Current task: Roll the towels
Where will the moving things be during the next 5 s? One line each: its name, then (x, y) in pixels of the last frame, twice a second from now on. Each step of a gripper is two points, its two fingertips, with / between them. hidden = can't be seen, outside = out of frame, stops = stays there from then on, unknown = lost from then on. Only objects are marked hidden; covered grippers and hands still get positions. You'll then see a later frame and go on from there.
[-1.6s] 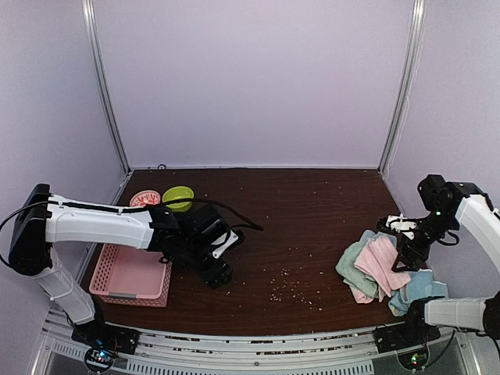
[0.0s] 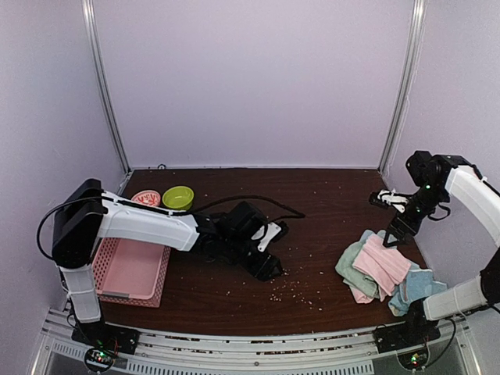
pink towel: (380, 265) (380, 266) (364, 239) (336, 194) (324, 182) (276, 216) (264, 237) stops
green panda towel: (357, 270) (357, 270) (354, 270) hidden (329, 275) (330, 279) (330, 280) (331, 281) (342, 285) (351, 291) (354, 293)
robot's left gripper: (268, 261)/(282, 273) (307, 264)/(318, 276) (301, 260)/(314, 273) (273, 241)/(289, 253) (257, 240)/(275, 251) (223, 231)/(244, 240) (224, 232)/(247, 239) (259, 234)/(275, 239) (261, 249)/(276, 255) (250, 243)/(265, 250) (226, 179)/(245, 183)
robot's right gripper: (385, 244)/(394, 227) (386, 252)/(389, 247) (379, 179)/(379, 179) (345, 79)/(345, 79) (346, 10)/(345, 9) (274, 86)/(274, 85) (321, 192)/(330, 179) (339, 285)/(340, 266) (362, 294)/(361, 279) (370, 265)/(368, 245) (314, 257)/(317, 237)

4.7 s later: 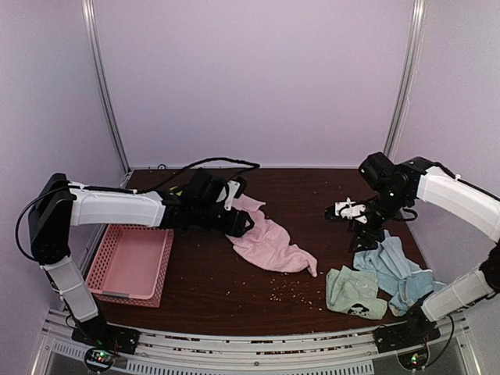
pink towel: (264, 237) (264, 238) (268, 223) (274, 188) (276, 231) (276, 256) (277, 256) (281, 183) (275, 192) (265, 236) (262, 251)
robot's left gripper: (236, 219)/(252, 225) (232, 185)/(251, 189) (235, 202)/(236, 202) (207, 145)/(207, 145) (192, 212)/(207, 216) (197, 237)/(213, 238) (215, 249)/(225, 248) (225, 163)/(225, 163) (202, 224)/(202, 224) (204, 221)/(204, 221) (205, 220)/(206, 220)
robot's right gripper: (349, 252)/(349, 232) (304, 264)/(308, 243) (308, 225)/(311, 221) (344, 163)/(346, 161) (354, 230)/(360, 213) (346, 230)/(358, 218) (339, 240)/(346, 235) (345, 159)/(345, 159) (365, 255)/(368, 239) (334, 222)/(340, 217) (316, 237)/(323, 230)

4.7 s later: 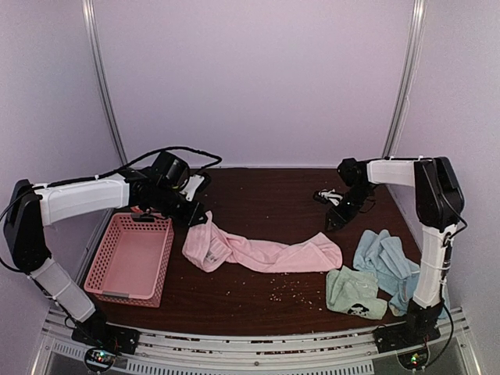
pink towel: (262, 251) (262, 251) (269, 238) (276, 222) (280, 213) (281, 212) (281, 211) (276, 193) (270, 172) (278, 208) (283, 220)
robot's left gripper: (205, 220)/(205, 220) (205, 220)/(206, 221) (203, 215)/(204, 216) (200, 203)/(205, 206) (208, 219)/(220, 226) (224, 222)/(235, 234) (222, 219)/(222, 219) (190, 144)/(191, 144) (172, 137)/(173, 137) (171, 147)/(171, 147) (205, 184)/(206, 184)
robot's right gripper: (326, 232)/(333, 226) (317, 238)/(323, 231) (329, 212)/(329, 211) (341, 174)/(342, 174) (341, 177)/(342, 177) (340, 178)/(340, 178) (340, 179)/(340, 178) (361, 133)/(362, 133) (377, 132)/(378, 132) (383, 137)/(383, 137) (353, 167)/(353, 167)

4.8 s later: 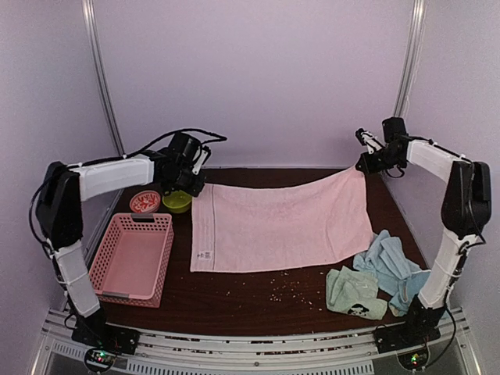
pink towel: (283, 224) (283, 212) (283, 205) (283, 209) (283, 213) (283, 215) (283, 217) (283, 219) (282, 221) stops
robot's left gripper: (197, 183)/(197, 183) (204, 173)/(204, 173) (205, 174)/(205, 174) (202, 184)/(202, 184) (200, 189)/(200, 189) (200, 189)/(200, 190) (201, 194)/(201, 195) (201, 205)/(201, 206) (199, 214)/(199, 214) (197, 214)/(198, 214) (194, 213)/(195, 214)
robot's right gripper: (358, 166)/(359, 166) (351, 161)/(351, 161) (354, 167)/(354, 167) (358, 171)/(359, 171) (360, 181)/(360, 181) (362, 177)/(362, 177) (365, 188)/(365, 188) (363, 199)/(363, 198) (364, 211)/(364, 210) (364, 207)/(365, 207) (364, 212)/(364, 212)

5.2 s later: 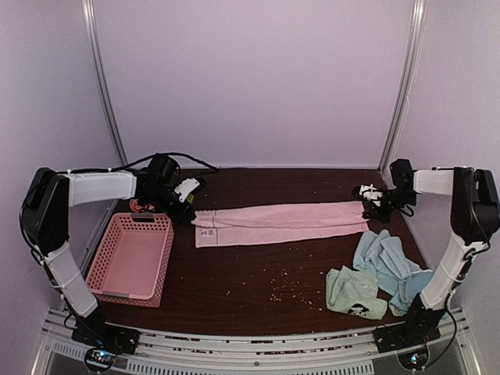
robot's left gripper: (194, 217)/(194, 218) (197, 234)/(197, 234) (190, 228)/(194, 233) (206, 214)/(209, 217) (215, 236)/(217, 238) (212, 252)/(215, 254) (216, 217)/(218, 218) (201, 226)/(201, 226) (192, 233)/(193, 233) (202, 228)/(212, 232) (202, 240)/(213, 245)
robot's right gripper: (364, 215)/(364, 215) (364, 219)/(364, 218) (367, 223)/(369, 217) (357, 201)/(361, 195) (351, 217)/(355, 213) (348, 212)/(354, 207) (348, 187)/(355, 183) (348, 204)/(355, 202) (348, 200)/(355, 198) (354, 193)/(363, 191) (356, 208)/(365, 206)

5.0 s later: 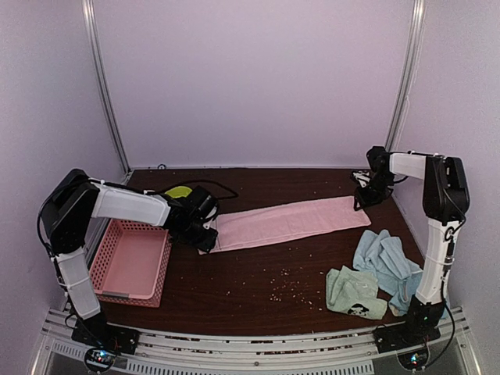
pink towel: (282, 223) (282, 223) (282, 223) (290, 219) (305, 211) (307, 209) (292, 215) (281, 219) (277, 220) (274, 221) (273, 222)
robot's left gripper: (202, 240)/(213, 245) (202, 241)/(213, 245) (202, 241)/(213, 246) (208, 236)/(219, 240) (210, 224)/(221, 228) (216, 235)/(224, 238) (218, 235)/(227, 237) stops
robot's right gripper: (356, 208)/(364, 206) (357, 208)/(366, 206) (356, 210)/(361, 209) (363, 200)/(364, 200) (371, 181)/(372, 181) (362, 172)/(363, 172) (324, 177)/(324, 177) (291, 194)/(291, 194) (269, 205)/(269, 205) (253, 207)/(254, 207) (248, 222)/(249, 222)

